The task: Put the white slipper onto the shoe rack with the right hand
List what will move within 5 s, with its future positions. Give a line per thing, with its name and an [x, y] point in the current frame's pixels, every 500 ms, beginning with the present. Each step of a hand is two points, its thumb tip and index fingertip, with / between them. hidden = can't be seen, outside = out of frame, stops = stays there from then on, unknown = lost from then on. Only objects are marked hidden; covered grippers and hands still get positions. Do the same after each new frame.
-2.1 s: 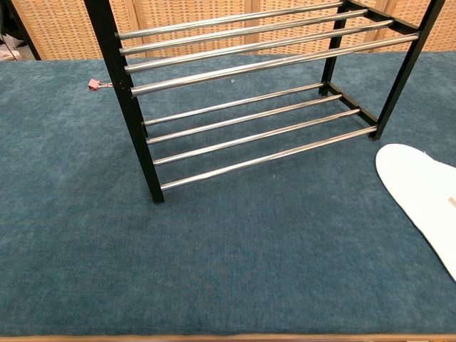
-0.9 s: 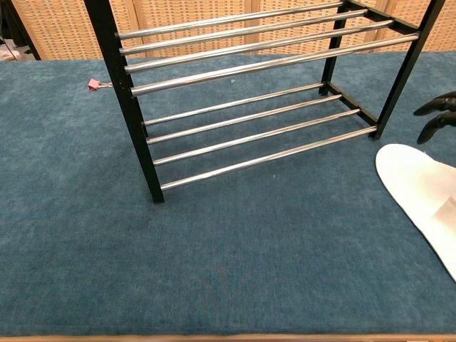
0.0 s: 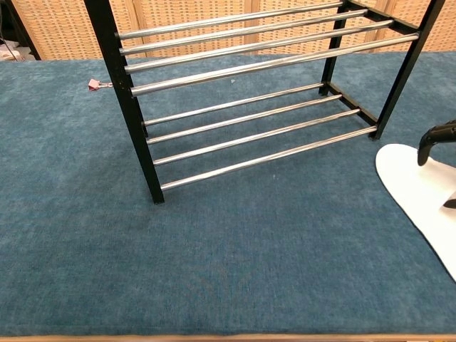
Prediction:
white slipper: [440, 215] [430, 217] [417, 215] [384, 190] [352, 192] [336, 189] [316, 190] [301, 191] [295, 185] [290, 180] [284, 178]
white and black robot hand: [445, 204]/[421, 164] [432, 180]/[426, 167] [425, 175]/[418, 161] [397, 151]/[389, 137] [361, 152]/[355, 138] [346, 151]/[340, 138] [322, 152]/[316, 140] [304, 154]/[296, 143] [294, 150]/[285, 140] [285, 144]/[277, 136] [275, 142]/[269, 135]

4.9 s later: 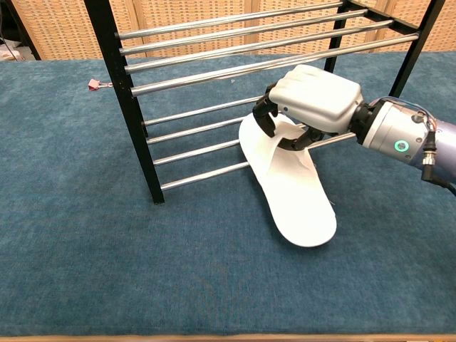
white slipper: [286, 179] [274, 174] [262, 172] [245, 173] [232, 171] [230, 163] [229, 154] [226, 152] stops
white and black robot hand: [278, 143]/[271, 136] [266, 139]/[260, 132] [254, 138]/[249, 131] [236, 139]/[230, 132] [225, 136]/[218, 130] [226, 130]/[220, 123] [224, 121]/[220, 114] [219, 120]/[214, 113] [219, 123]/[206, 112] [223, 126]/[196, 108] [238, 131]/[212, 111]

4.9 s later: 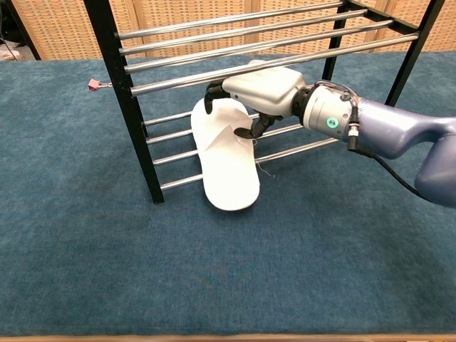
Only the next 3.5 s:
white and black robot hand: [234, 132]/[209, 113] [252, 128]/[227, 107] [268, 134]/[242, 113] [304, 132]/[279, 110] [338, 131]/[313, 109] [363, 145]/[336, 122] [420, 157]/[390, 131] outside

